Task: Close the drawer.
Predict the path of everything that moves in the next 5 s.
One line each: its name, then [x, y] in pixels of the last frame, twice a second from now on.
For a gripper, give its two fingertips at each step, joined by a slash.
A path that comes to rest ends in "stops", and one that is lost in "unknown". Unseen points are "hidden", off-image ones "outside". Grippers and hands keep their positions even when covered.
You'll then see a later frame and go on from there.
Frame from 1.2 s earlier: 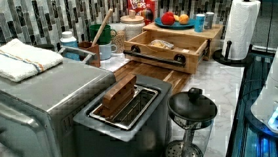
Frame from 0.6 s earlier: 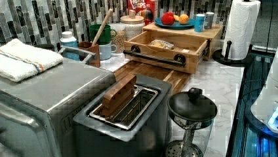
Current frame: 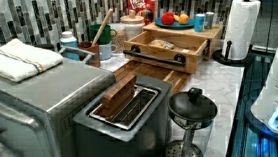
wooden drawer with black handle: [165, 51] [165, 51] [165, 51] [165, 51] [165, 51] [165, 51] [165, 51] [166, 51] [168, 49] [171, 46] [175, 43]
black robot gripper: outside outside [123, 37]/[127, 35] [128, 50]/[130, 49] [133, 61]/[135, 60] [137, 59]/[138, 58] [139, 57]/[140, 56] [141, 56]/[142, 55] [143, 55]/[145, 54] [150, 54]/[151, 54] [159, 56]/[160, 55]

